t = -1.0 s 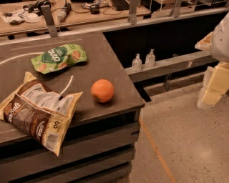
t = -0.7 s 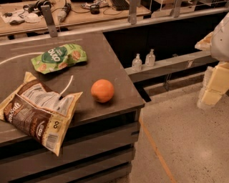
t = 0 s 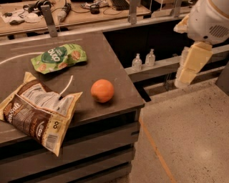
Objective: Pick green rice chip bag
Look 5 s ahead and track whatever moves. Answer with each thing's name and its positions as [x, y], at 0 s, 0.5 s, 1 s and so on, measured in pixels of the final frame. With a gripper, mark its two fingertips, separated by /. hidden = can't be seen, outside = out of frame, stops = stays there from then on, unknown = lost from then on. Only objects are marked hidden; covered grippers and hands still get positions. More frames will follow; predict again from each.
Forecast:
robot gripper: [181, 85]/[175, 30] [156, 69]/[152, 14] [135, 60]/[135, 6] [119, 57]/[120, 5] [109, 56]/[108, 6] [97, 56]/[95, 11] [88, 58]/[86, 17] [86, 60]/[85, 24] [81, 64]/[80, 31] [74, 67]/[75, 37] [69, 68]/[70, 44]

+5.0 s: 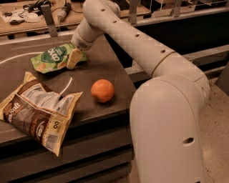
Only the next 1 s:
green rice chip bag: [58, 58] [55, 57] [53, 56]
robot gripper: [69, 68]/[70, 44] [67, 64]/[67, 47] [65, 63]/[65, 48]

